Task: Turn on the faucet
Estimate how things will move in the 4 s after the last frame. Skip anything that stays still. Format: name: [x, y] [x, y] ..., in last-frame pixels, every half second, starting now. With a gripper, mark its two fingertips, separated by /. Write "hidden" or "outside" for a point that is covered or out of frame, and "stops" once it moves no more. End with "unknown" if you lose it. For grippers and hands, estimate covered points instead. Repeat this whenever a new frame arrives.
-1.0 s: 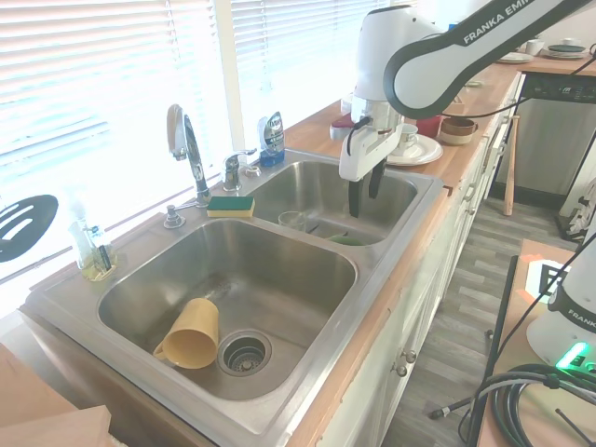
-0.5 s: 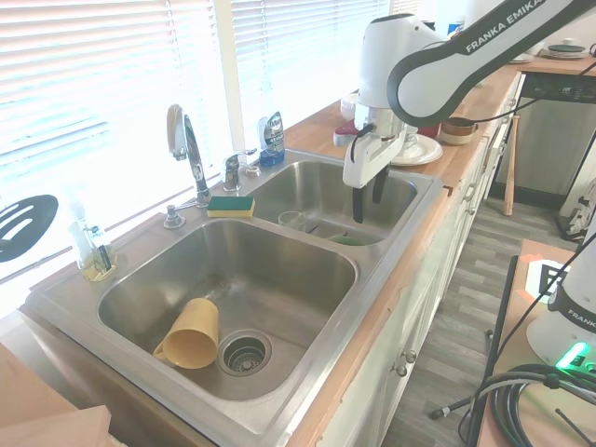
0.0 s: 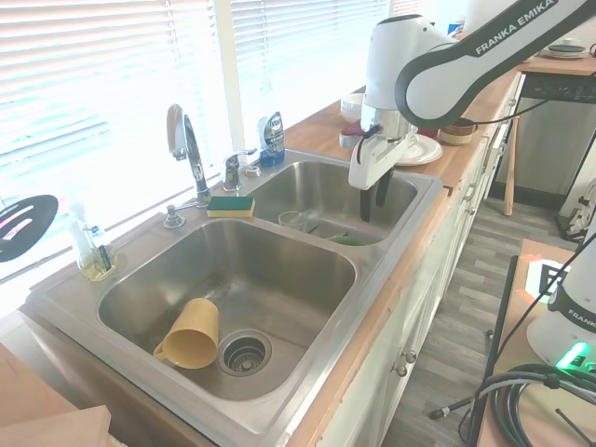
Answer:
gripper: [382, 206]/[369, 221] [376, 207]/[369, 215] [362, 201]/[361, 202] [308, 176]/[308, 176] [270, 163]/[270, 163] [258, 167]/[258, 167] [242, 156]/[242, 156] [239, 144]/[239, 144] [263, 170]/[263, 170]

